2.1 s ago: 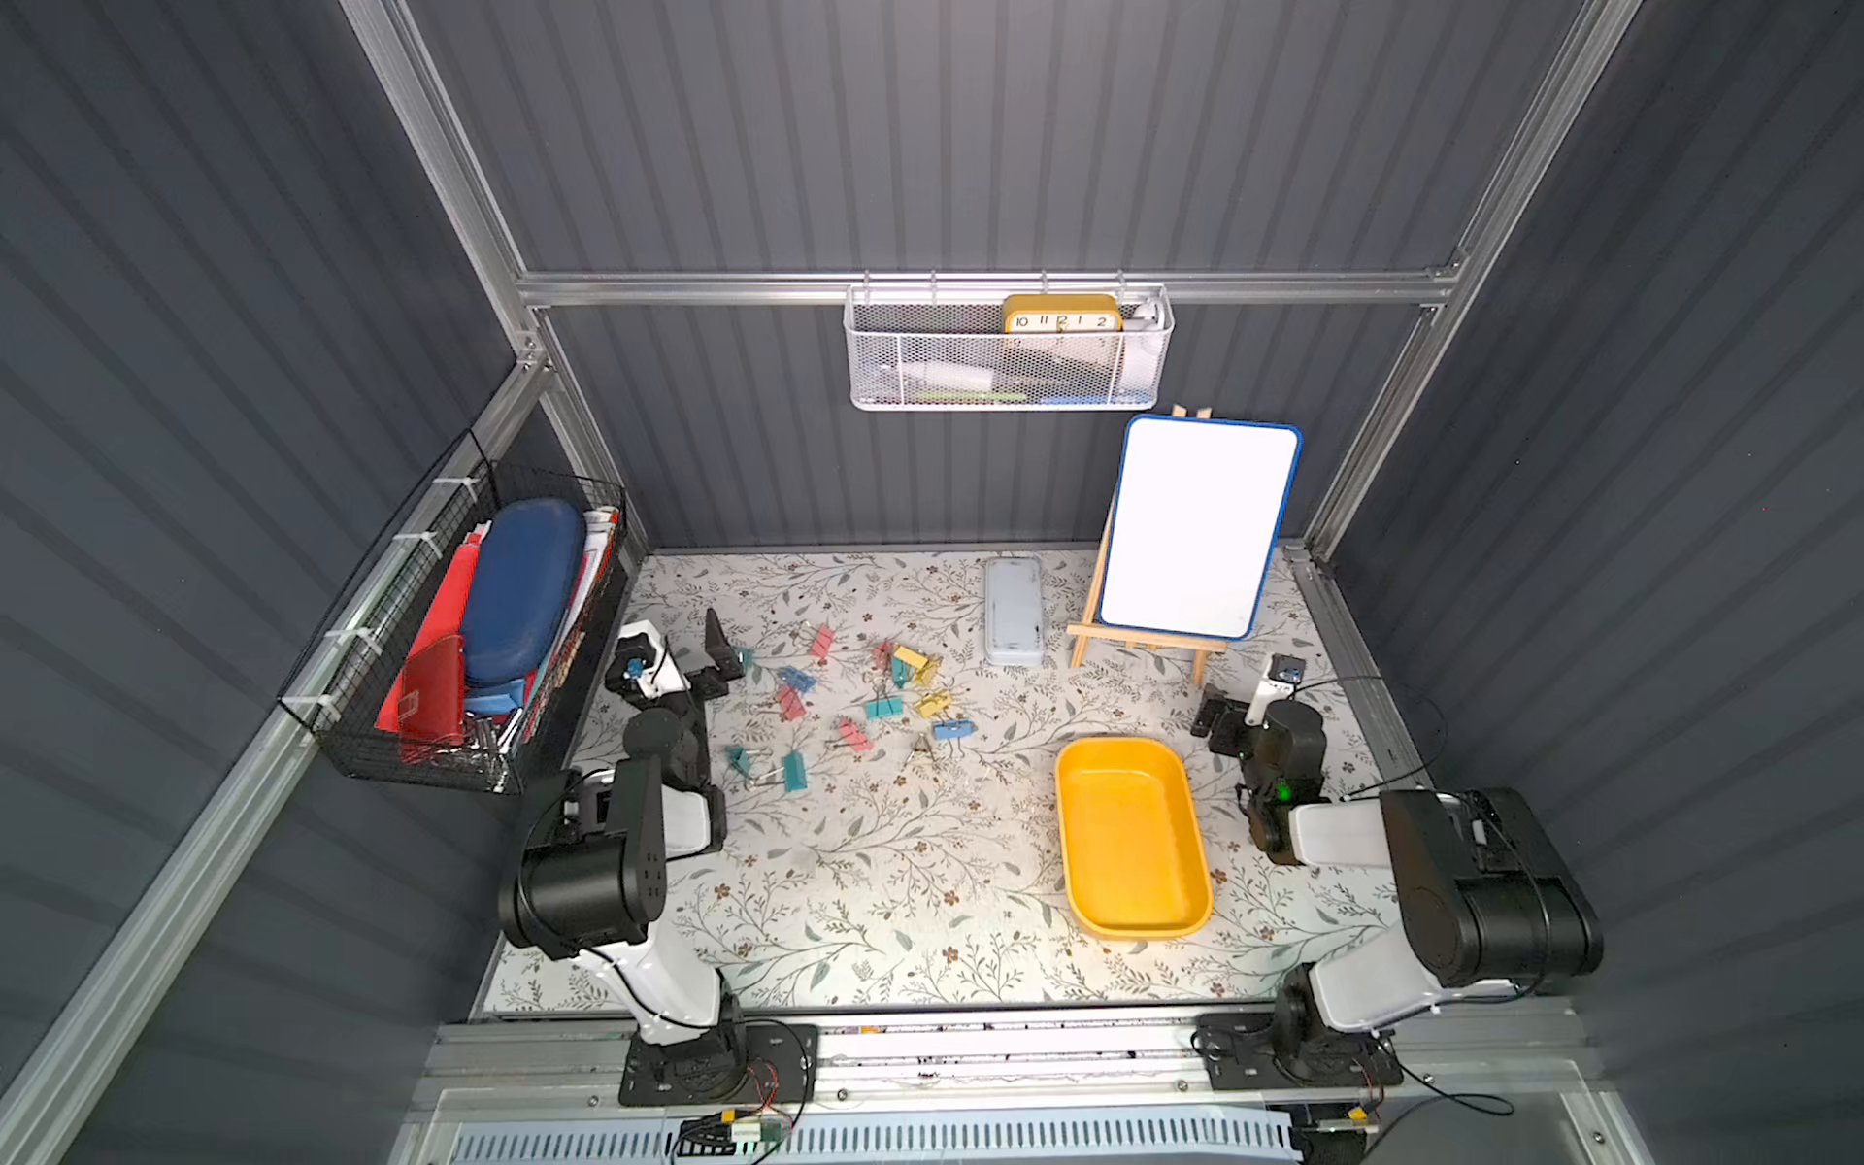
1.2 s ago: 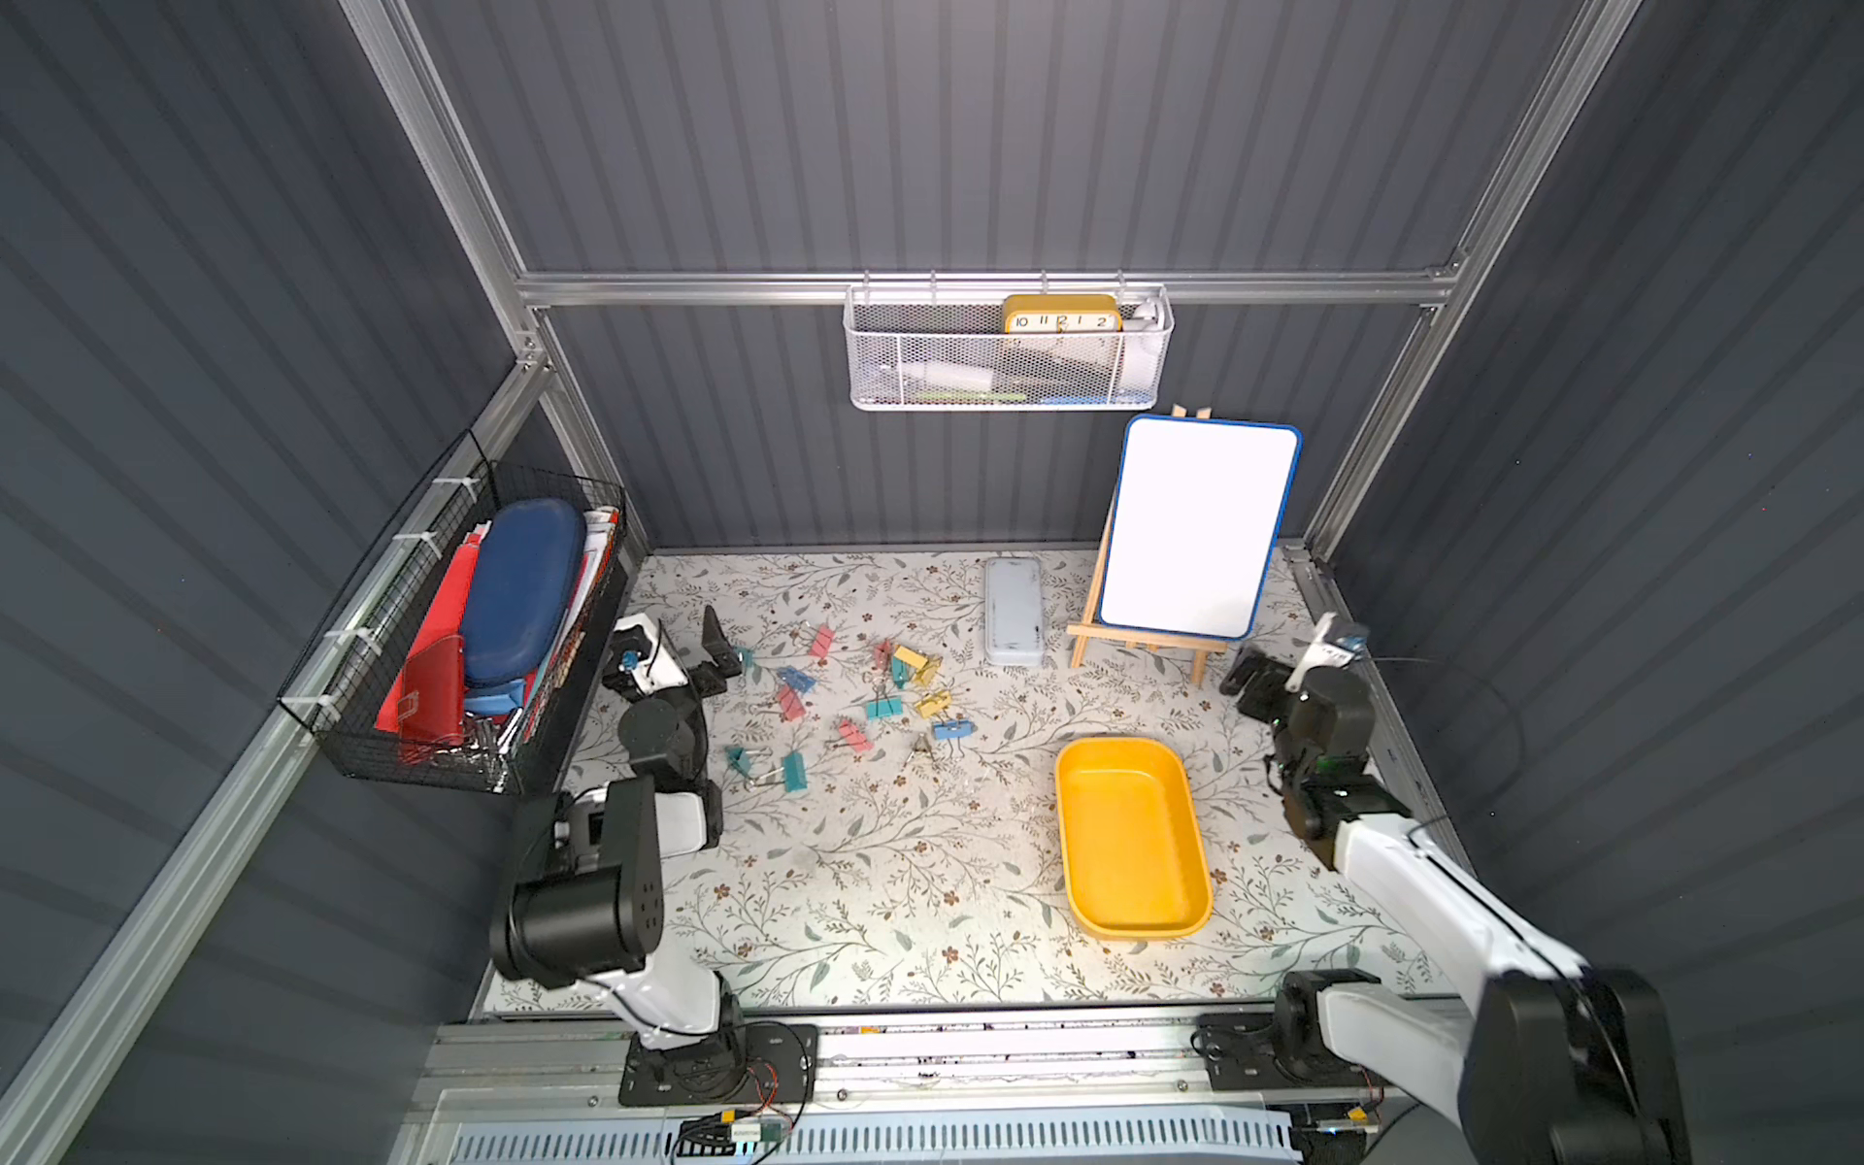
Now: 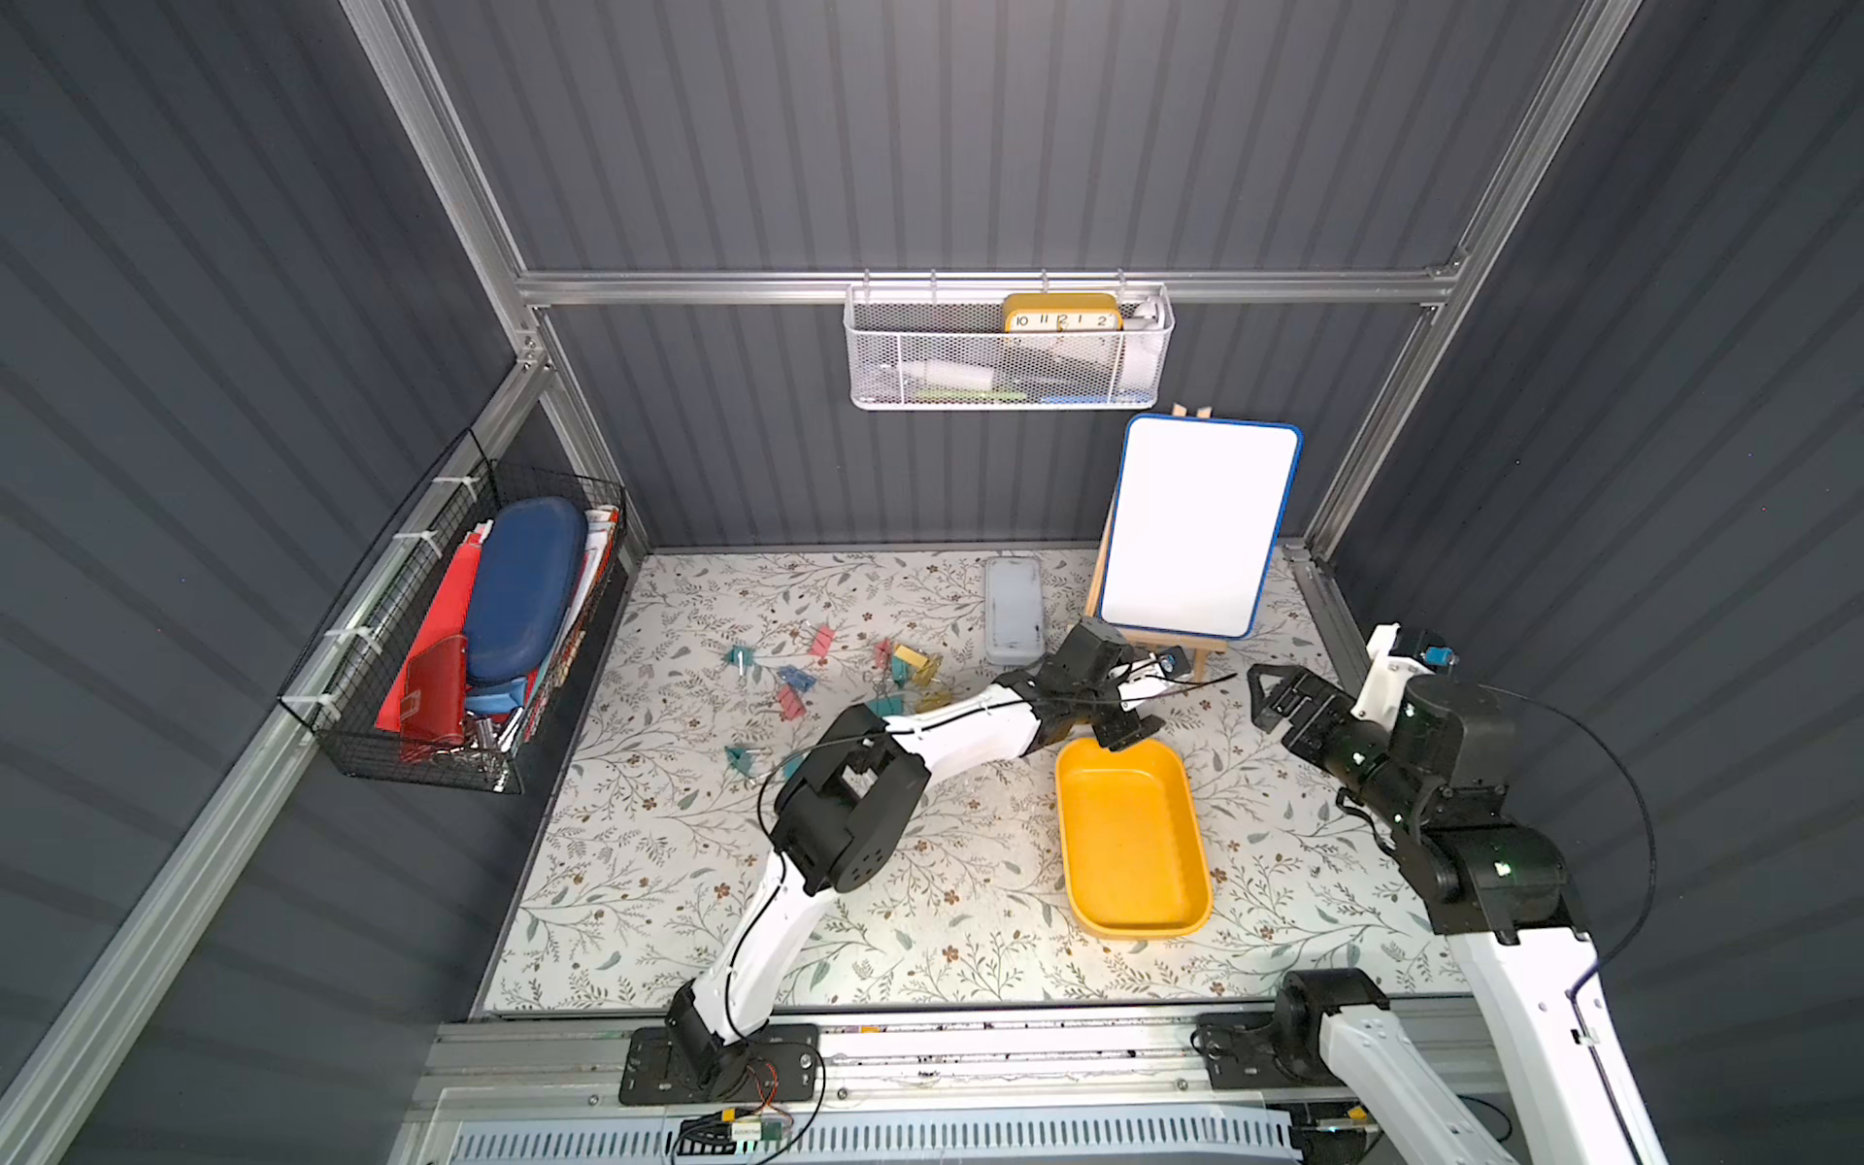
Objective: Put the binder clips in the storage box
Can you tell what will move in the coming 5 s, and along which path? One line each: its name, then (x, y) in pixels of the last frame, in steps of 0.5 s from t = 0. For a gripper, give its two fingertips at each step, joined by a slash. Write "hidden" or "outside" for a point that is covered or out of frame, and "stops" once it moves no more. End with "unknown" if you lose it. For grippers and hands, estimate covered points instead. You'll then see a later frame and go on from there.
yellow storage box: (1130, 836) (1131, 834) (1147, 821) (1168, 821) (1128, 869) (1052, 867) (1040, 853) stops
robot's left gripper: (1146, 677)/(1164, 722) (1142, 703)/(1156, 749) (1139, 732)/(1143, 740) (1079, 718)/(1082, 719) (995, 861)/(999, 860) (938, 841)/(945, 838) (871, 808)/(910, 782) (813, 658)/(887, 627) (729, 573)/(792, 554) (752, 536)/(815, 533) (753, 525)/(818, 530)
robot's right gripper: (1250, 669)/(1312, 703) (1246, 674)/(1308, 708) (1244, 675)/(1305, 709) (1231, 667)/(1280, 706) (1164, 690)/(1212, 724) (1156, 696)/(1206, 728) (1146, 695)/(1195, 725) (989, 716)/(1041, 715) (953, 742)/(989, 710) (940, 732)/(950, 717) (969, 699)/(969, 698)

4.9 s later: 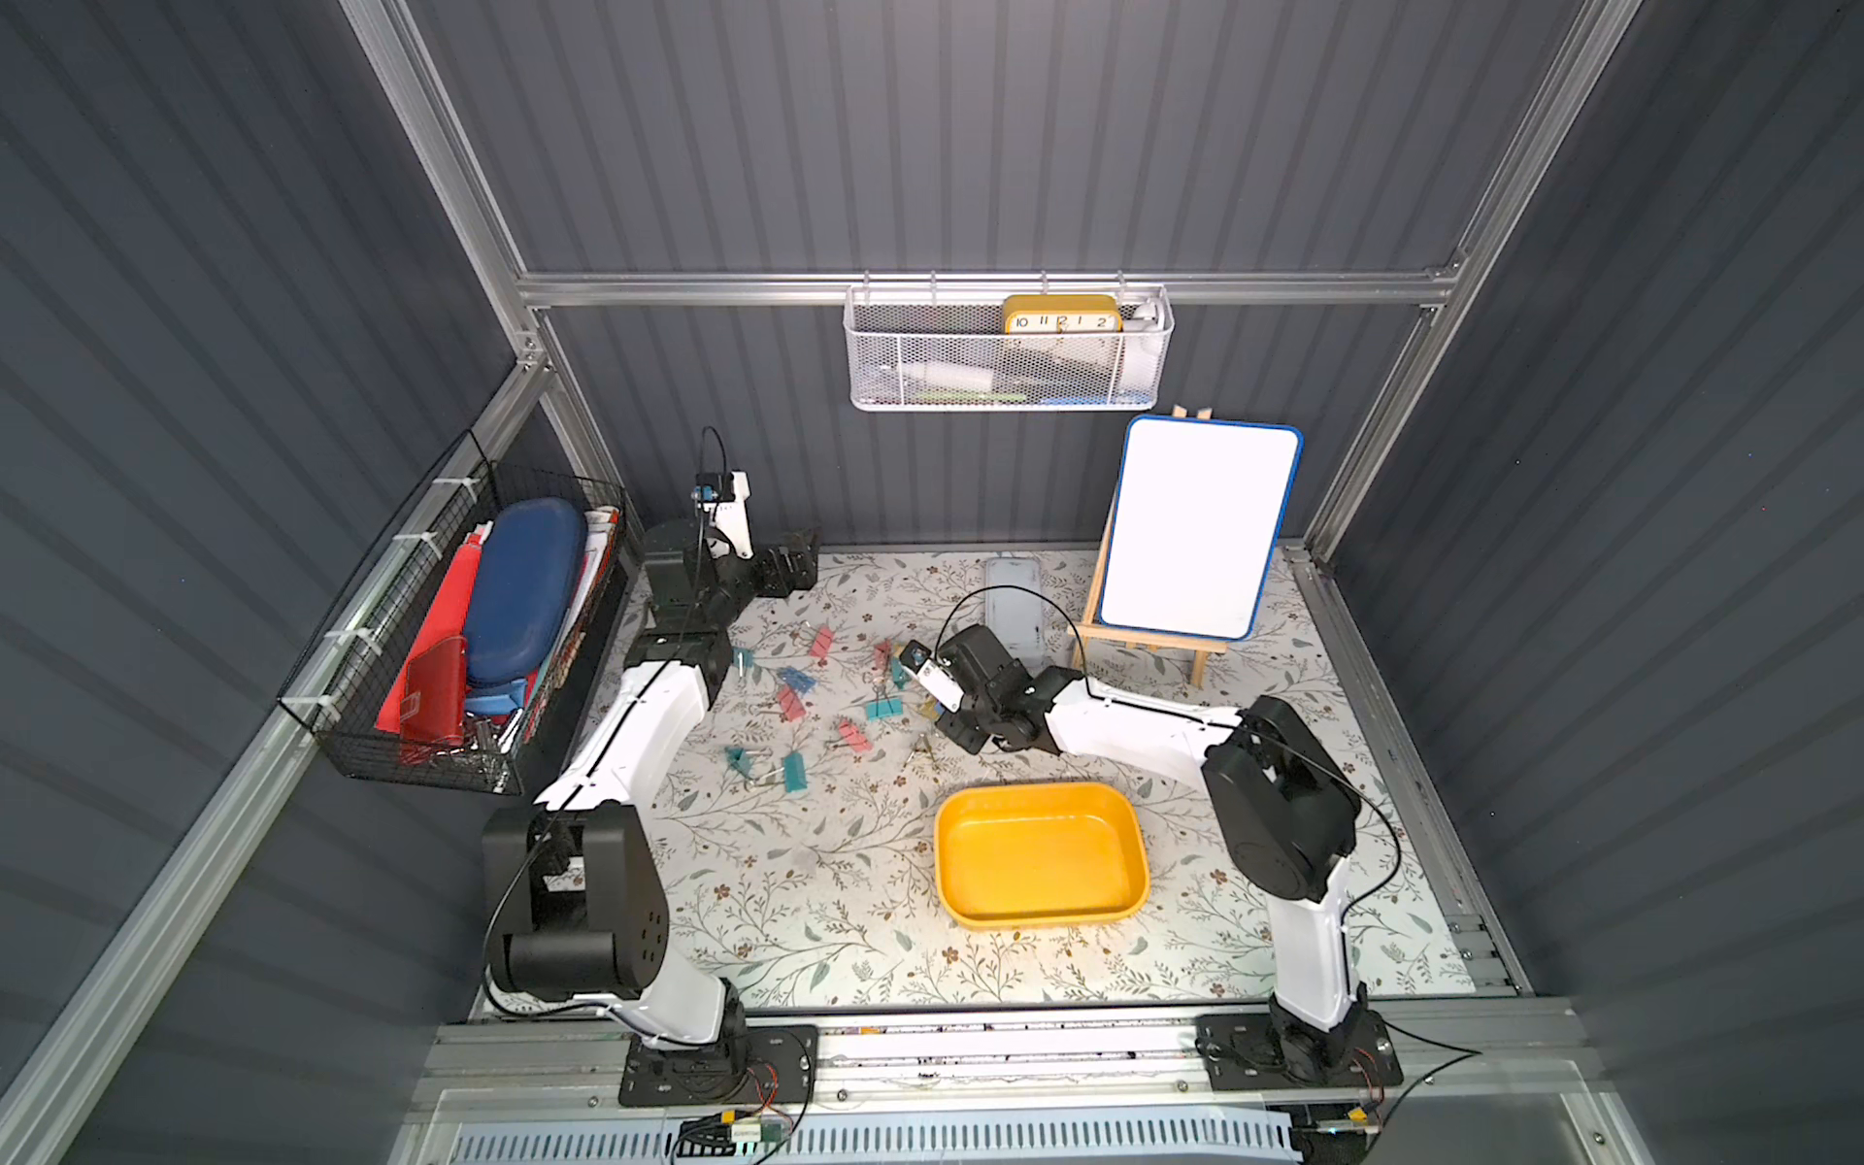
blue binder clip: hidden (1031, 705) (1002, 834) (970, 853) (973, 857) (976, 859) stops
yellow binder clip: hidden (935, 705) (935, 705) (935, 705) (935, 705) (935, 705) (935, 705) (953, 689) (985, 717) (971, 834) (967, 839)
robot's left gripper: (753, 529)/(817, 531) (752, 522)/(818, 529) (778, 524)/(844, 536) (797, 531)/(863, 546) (795, 533)/(862, 546) (789, 532)/(857, 544) (796, 532)/(864, 545) (797, 532)/(865, 545) (797, 529)/(865, 543) (793, 537)/(859, 547) (858, 560)/(906, 576)
robot's right gripper: (951, 704)/(951, 704) (1036, 686)/(1037, 685) (1020, 846)/(1020, 846) (974, 842)/(975, 842) (991, 844)/(1011, 845) (1001, 692)/(1016, 700) (942, 690)/(961, 706) (961, 695)/(961, 695) (999, 736)/(999, 736) (979, 849)/(979, 849) (1039, 762)/(1082, 760)

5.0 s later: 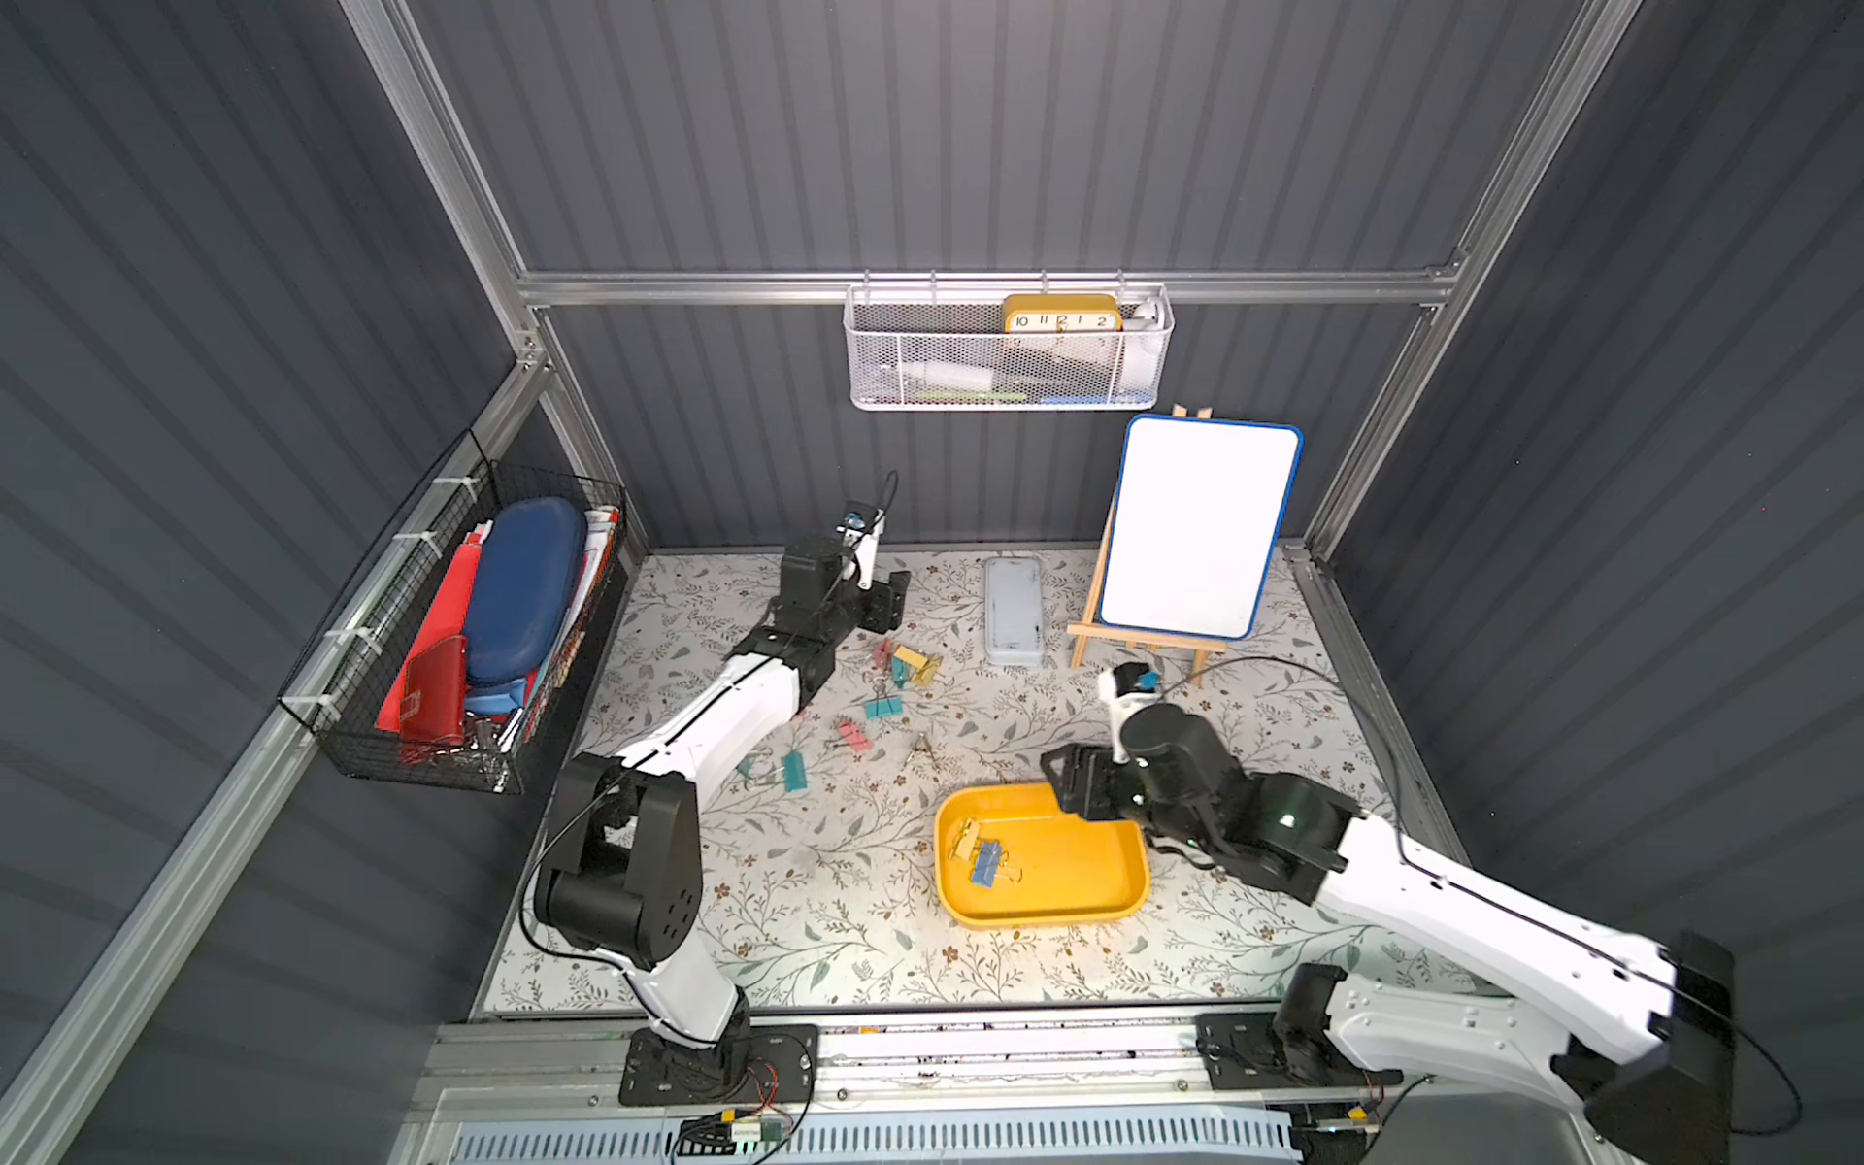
yellow binder clip: (912, 658) hidden hidden hidden hidden (979, 548) (1086, 670) hidden hidden hidden (964, 880)
robot's left gripper: (858, 560)/(906, 576) (931, 592)/(956, 626) (926, 616)/(944, 650) (911, 621)/(925, 645) (920, 635)/(921, 637) (939, 559)/(939, 559) (1085, 702)/(1085, 702) (1050, 888)/(1050, 888) (983, 847)/(983, 847) (977, 846)/(988, 846) (857, 639)/(888, 631)
robot's right gripper: (1039, 762)/(1082, 760) (1119, 752)/(1172, 761) (1112, 761)/(1164, 772) (1112, 763)/(1163, 775) (1112, 762)/(1162, 776) (1119, 740)/(1171, 766) (1146, 731)/(1189, 773) (1131, 738)/(1172, 781) (1127, 741)/(1167, 783) (1126, 742)/(1166, 784) (1059, 719)/(1104, 747)

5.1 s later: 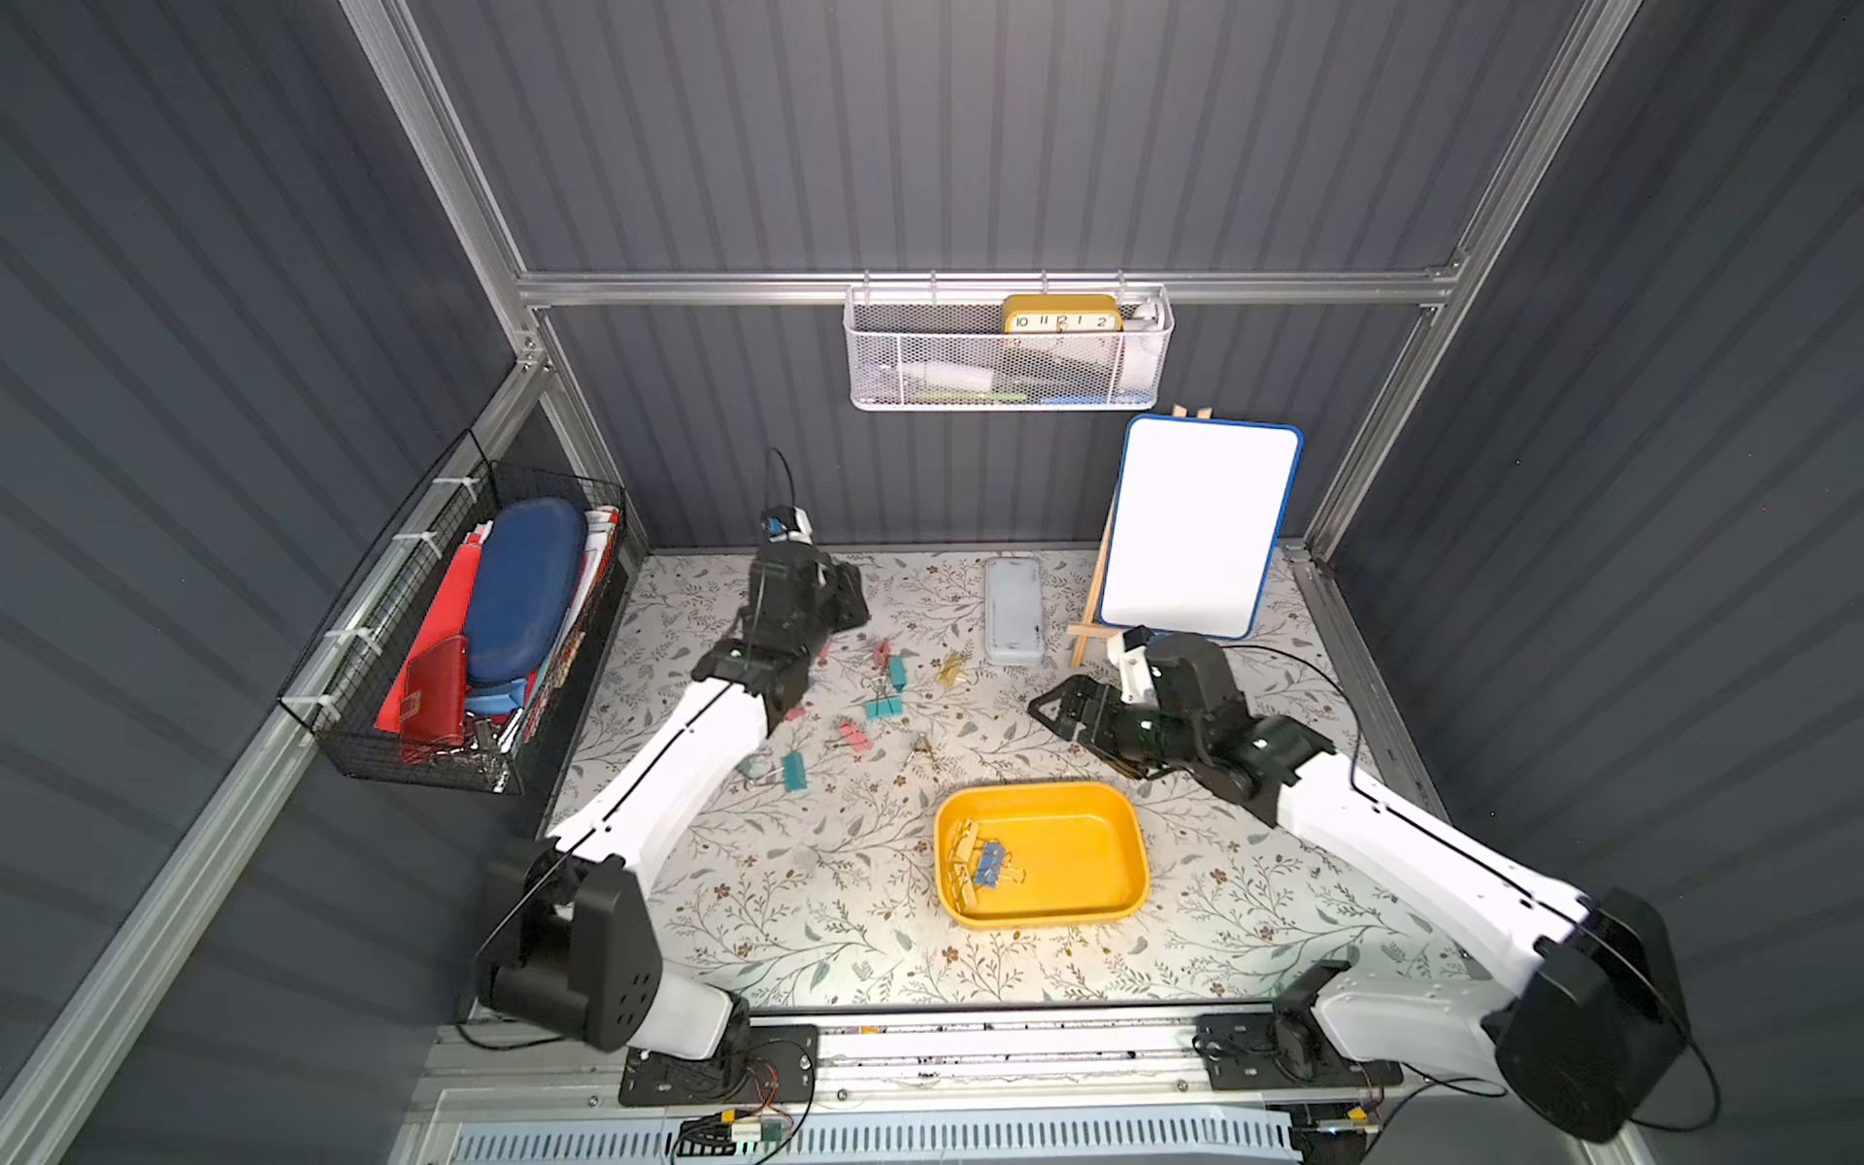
yellow binder clip: (950, 670) (950, 670) (950, 670) (983, 662) (1011, 779) (1011, 814) (1003, 824) stops
robot's left gripper: (825, 583)/(856, 575) (772, 543)/(837, 534) (808, 541)/(874, 540) (790, 515)/(862, 511) (775, 511)/(850, 506) (770, 514)/(845, 507) (822, 542)/(869, 542) (875, 598)/(912, 600) (880, 627)/(906, 629) (875, 638)/(885, 638) (852, 581)/(863, 579)
robot's right gripper: (1033, 709)/(1079, 735) (964, 678)/(1001, 704) (956, 668)/(958, 669) (989, 660)/(989, 660) (1033, 794)/(1033, 794) (1010, 829)/(1010, 829) (1031, 776)/(1068, 782) (1080, 761)/(1121, 771) (1084, 778)/(1124, 791) stops

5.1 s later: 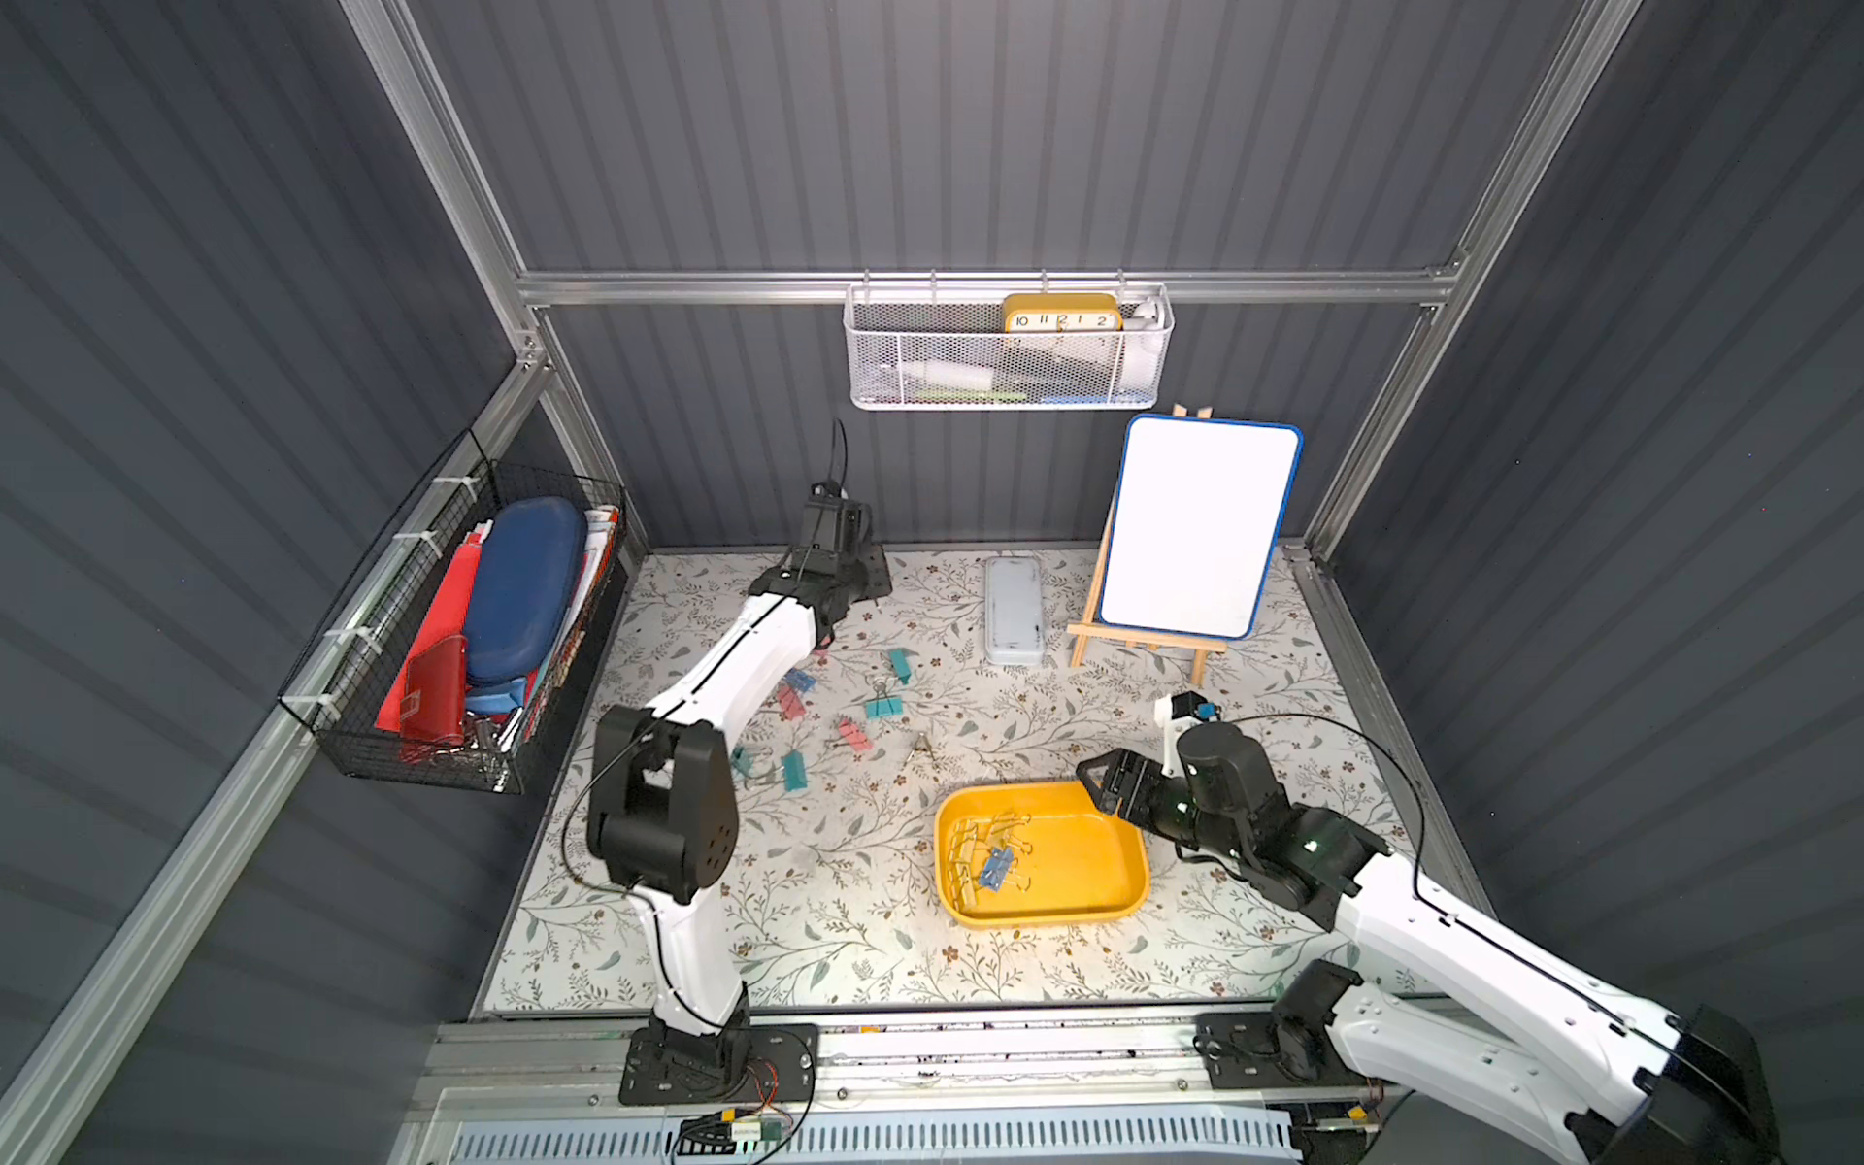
pink binder clip: hidden (1068, 747) (1020, 857) (989, 873) stops
small yellow binder clip: (923, 746) hidden (923, 746) hidden (923, 746) (923, 746) hidden hidden hidden (1030, 856) (1035, 847)
robot's left gripper: (860, 568)/(872, 566) (1064, 736)/(1076, 733) (1019, 820)/(1030, 815) (972, 799)/(999, 785) (810, 472)/(839, 457) (789, 525)/(824, 516) (794, 528)/(847, 519) (795, 527)/(853, 520) (810, 524)/(873, 523) stops
robot's right gripper: (1079, 769)/(1120, 785) (1131, 731)/(1164, 762) (1120, 737)/(1151, 768) (1115, 738)/(1145, 769) (1000, 693)/(1037, 711) (915, 716)/(960, 725) (924, 743)/(937, 744) (950, 702)/(963, 702) (1051, 816)/(1063, 814) (1036, 850)/(1048, 848) (1028, 821)/(1057, 817)

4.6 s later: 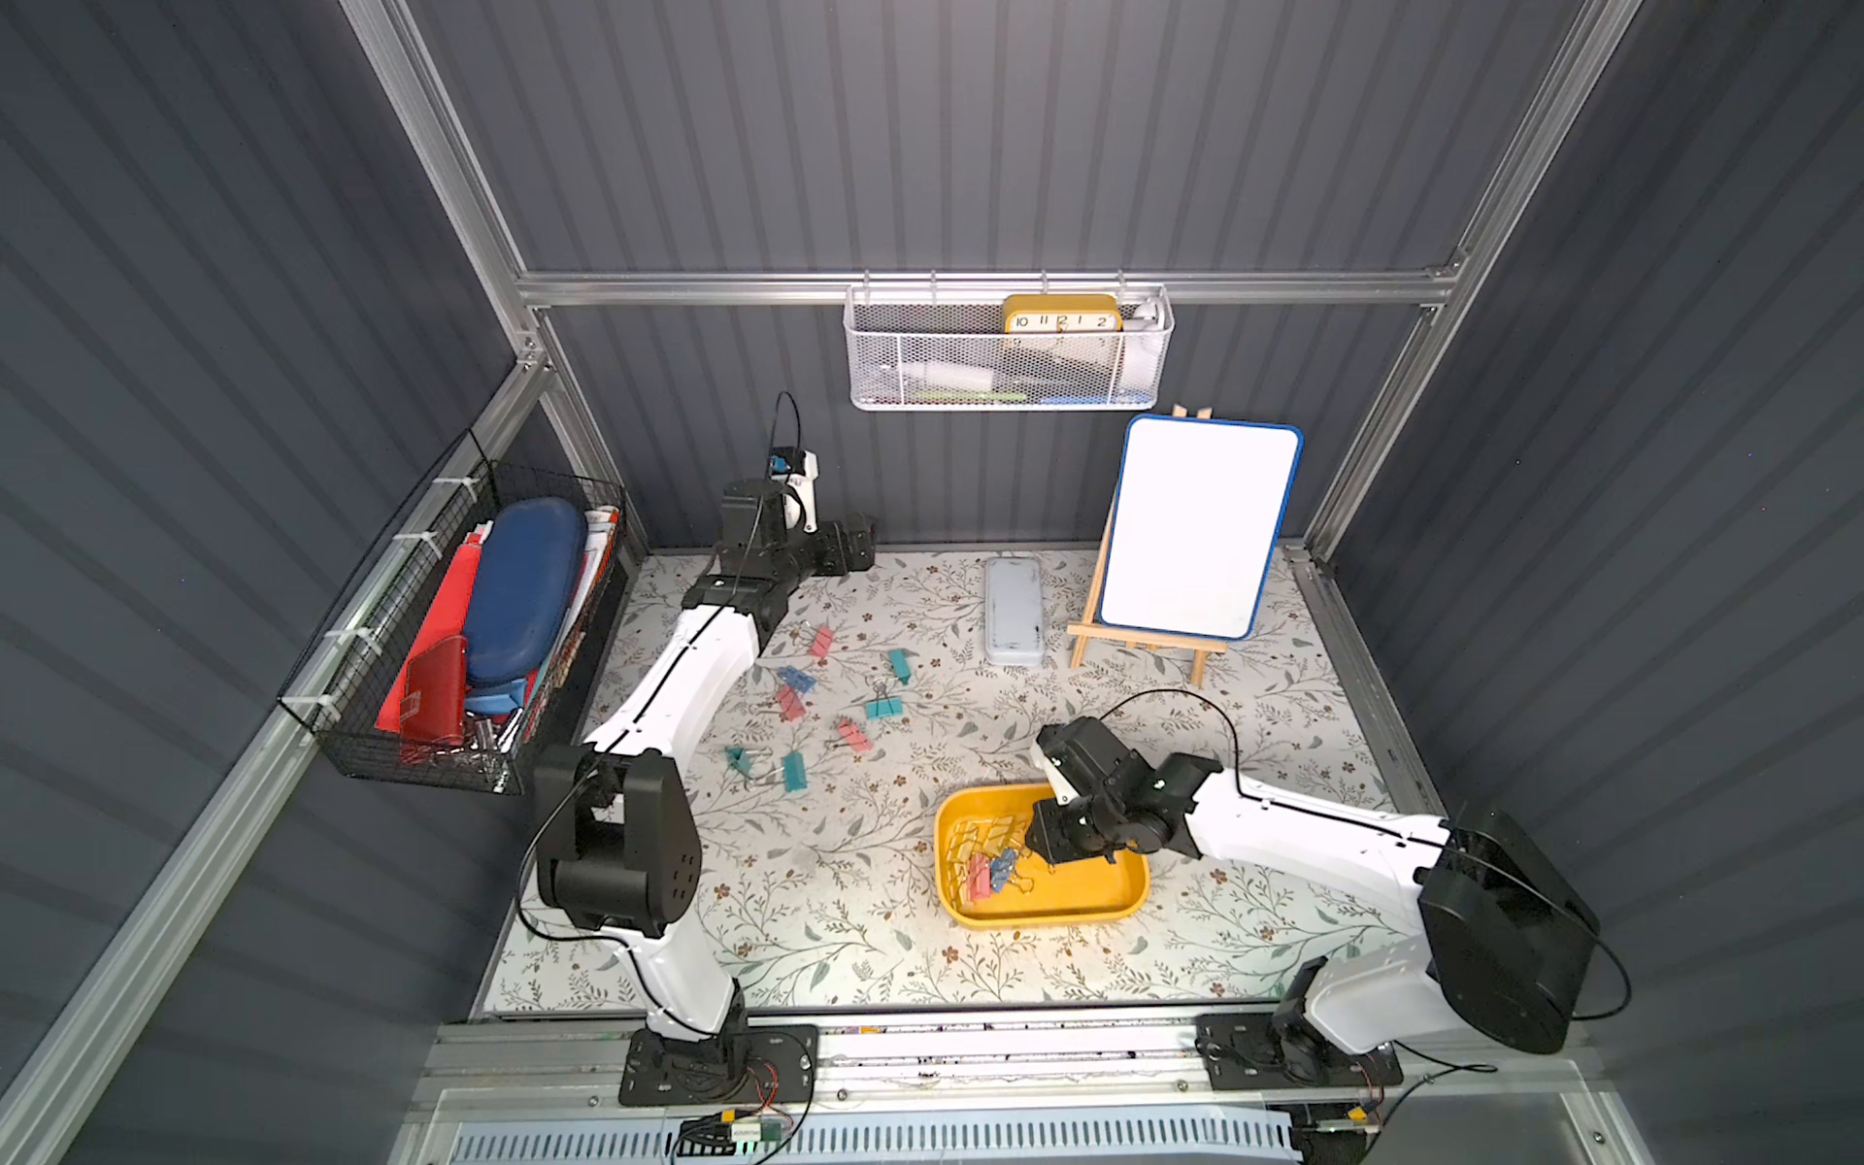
teal binder clip: (900, 667) (900, 667) hidden hidden hidden hidden (1072, 810) (1055, 865) (1050, 888) stops
robot's right gripper: (1029, 842)/(1042, 839) (1031, 801)/(1062, 796) (929, 685)/(959, 687) (872, 665)/(900, 664) (890, 660)/(893, 660) (937, 643)/(938, 643) (1067, 707)/(1068, 707) (1063, 860)/(1064, 860) (1058, 871)/(1074, 875) (1010, 746)/(1039, 746) (888, 679)/(912, 678)

